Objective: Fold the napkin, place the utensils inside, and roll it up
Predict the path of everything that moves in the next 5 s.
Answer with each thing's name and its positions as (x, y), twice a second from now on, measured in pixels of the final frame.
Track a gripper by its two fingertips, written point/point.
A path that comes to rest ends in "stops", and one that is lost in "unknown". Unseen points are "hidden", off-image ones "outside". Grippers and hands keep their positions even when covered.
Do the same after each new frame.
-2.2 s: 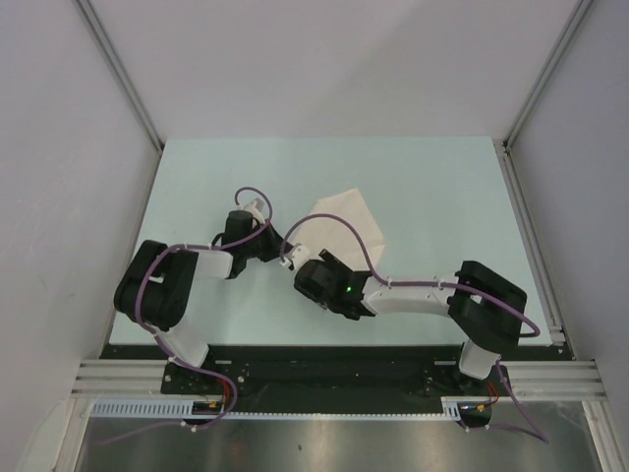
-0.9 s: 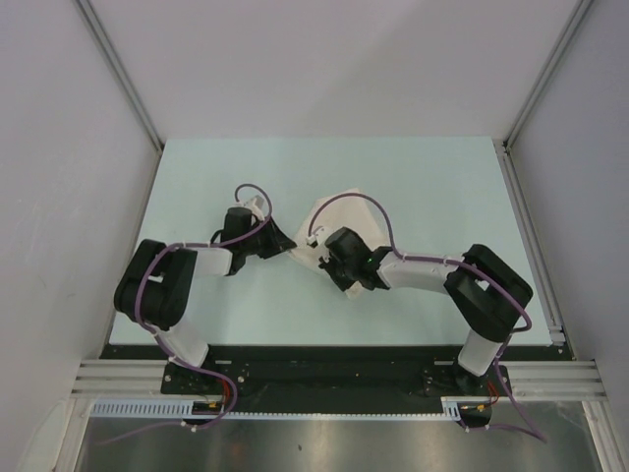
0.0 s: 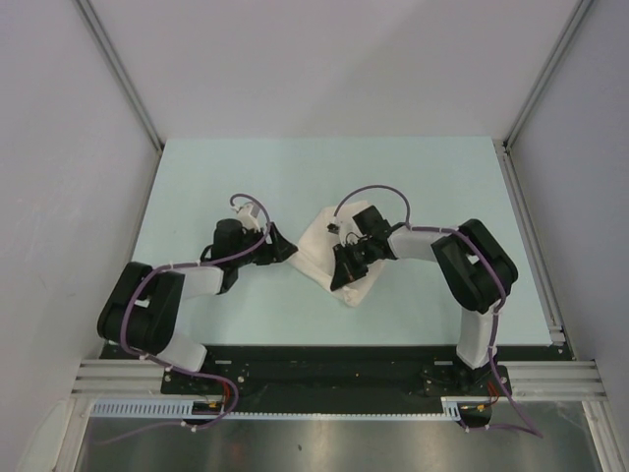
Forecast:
white cloth napkin: (342, 250) (342, 250) (342, 250) (342, 250) (342, 250) (342, 250) (343, 248) (342, 254) (337, 266) stops
robot's left gripper: (278, 249)/(296, 247) (284, 249)/(298, 248) (294, 249)/(299, 249) (298, 250)/(298, 250) (298, 251)/(298, 251) (298, 251)/(298, 251) (298, 251)/(298, 251) (277, 249)/(293, 245) (272, 250)/(289, 246) (284, 263)/(299, 261) (297, 269)/(304, 269)
robot's right gripper: (332, 288)/(332, 288) (333, 288)/(333, 288) (333, 287)/(333, 287) (335, 272)/(345, 269) (306, 277)/(318, 262) (310, 284)/(319, 268) (315, 277)/(323, 265) (316, 275)/(319, 271) (312, 292)/(314, 290) (317, 292)/(318, 292) (319, 290)/(320, 290)

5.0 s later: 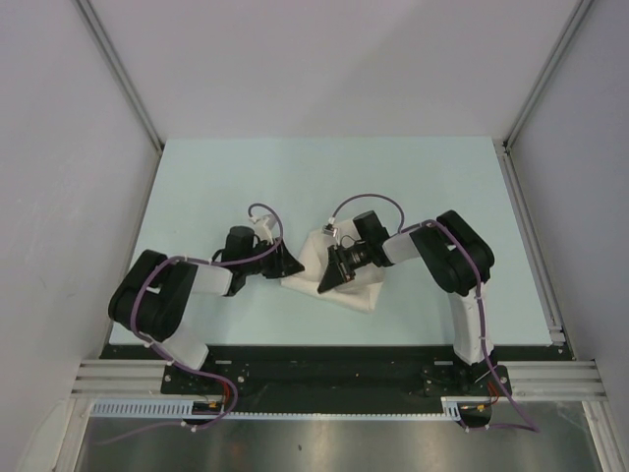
robot's left gripper: (296, 268)/(304, 268) (300, 271)/(300, 271) (300, 272)/(300, 272) (300, 272)/(300, 272) (300, 271)/(300, 271) (290, 253)/(306, 251) (280, 262)/(297, 260) (294, 260)/(305, 259) (302, 260)/(304, 260) stops
robot's right gripper: (319, 290)/(320, 290) (320, 287)/(325, 285) (328, 281)/(344, 266) (335, 307)/(350, 290) (340, 310)/(352, 298) (343, 305)/(345, 303) (344, 303)/(346, 303) (345, 302)/(346, 302) (343, 295)/(353, 297) (325, 280)/(341, 267) (318, 292)/(329, 276)

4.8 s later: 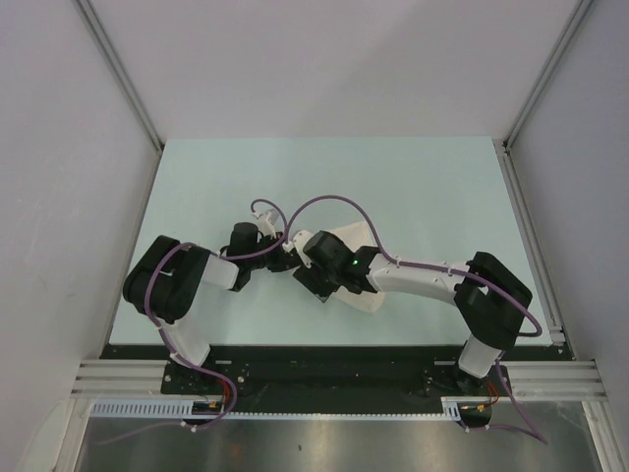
white cloth napkin: (341, 266) (341, 266) (343, 266) (341, 276) (340, 282) (340, 281) (340, 280) (340, 280) stops
robot's left gripper: (304, 260)/(306, 260) (304, 260)/(306, 260) (300, 259)/(312, 259) (279, 256)/(297, 255) (285, 266)/(301, 268) (292, 274)/(304, 276) (301, 274)/(301, 274) (303, 273)/(303, 273) (304, 271)/(305, 271) (305, 270)/(305, 270) (295, 265)/(304, 264)
robot's right gripper: (316, 289)/(330, 271) (319, 292)/(330, 277) (323, 288)/(333, 277) (322, 287)/(326, 285) (322, 298)/(324, 297) (323, 296)/(325, 296) (325, 291)/(330, 292) (331, 270)/(344, 264) (318, 297)/(330, 281) (321, 303)/(333, 287) (325, 295)/(338, 280)

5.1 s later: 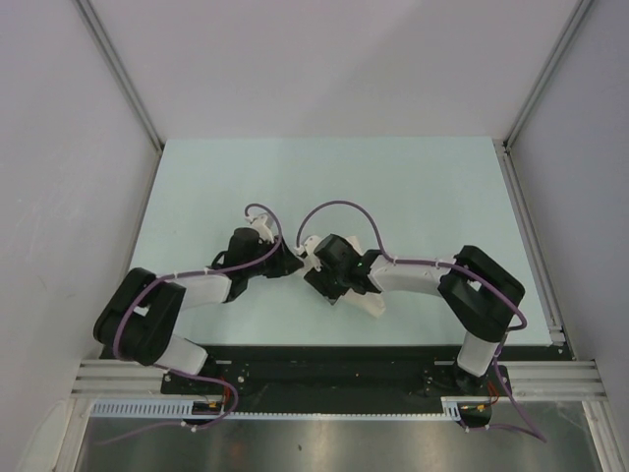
white cloth napkin: (343, 275) (342, 278) (334, 286) stops
robot's left gripper: (293, 264)/(302, 263) (285, 263)/(300, 263) (289, 266)/(304, 267) (294, 271)/(294, 271) (295, 268)/(295, 268) (295, 267)/(295, 267) (287, 262)/(297, 261) (275, 258)/(290, 256) (274, 262)/(291, 261) (281, 264)/(295, 263) (292, 265)/(294, 264)
robot's right gripper: (325, 294)/(338, 279) (328, 288)/(332, 283) (320, 298)/(323, 295) (317, 297)/(325, 291) (311, 283)/(323, 266) (318, 303)/(330, 285) (321, 302)/(333, 284) (324, 291)/(332, 280) (322, 287)/(325, 284) stops

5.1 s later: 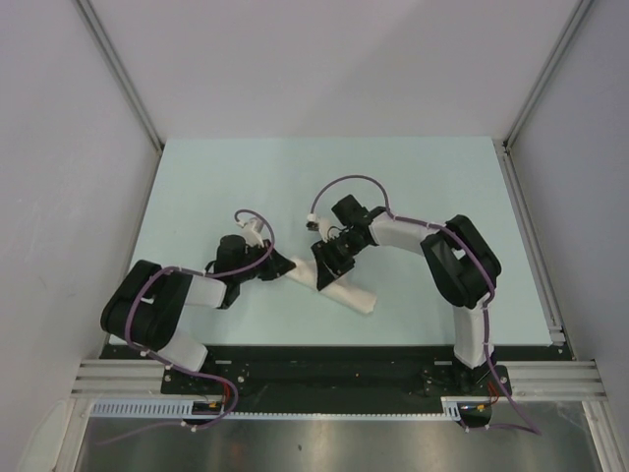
robot's left gripper: (293, 264)/(294, 264) (295, 261)/(295, 261) (295, 260)/(296, 260) (289, 257)/(298, 255) (282, 255)/(295, 252) (283, 256)/(297, 254) (291, 261)/(296, 260) (296, 257)/(296, 257) (297, 255)/(298, 255) (298, 254)/(298, 254) (292, 248)/(302, 244)
robot's right gripper: (319, 288)/(327, 282) (302, 281)/(313, 264) (312, 291)/(323, 274) (319, 287)/(330, 271) (323, 278)/(329, 271) (317, 287)/(321, 283) (316, 286)/(321, 283) (315, 266)/(328, 255) (310, 286)/(322, 268) (313, 288)/(324, 270) (318, 282)/(329, 266)

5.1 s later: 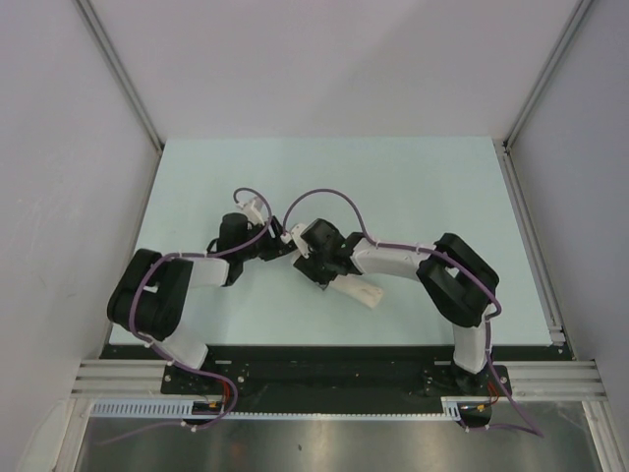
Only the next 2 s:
robot's left gripper: (290, 247)/(302, 242) (278, 236)/(293, 231) (275, 234)/(291, 228) (260, 231)/(282, 222) (218, 223)/(246, 215)
robot's right gripper: (318, 281)/(329, 266) (319, 269)/(329, 260) (318, 269)/(332, 256) (323, 266)/(342, 251) (379, 231)/(404, 227)

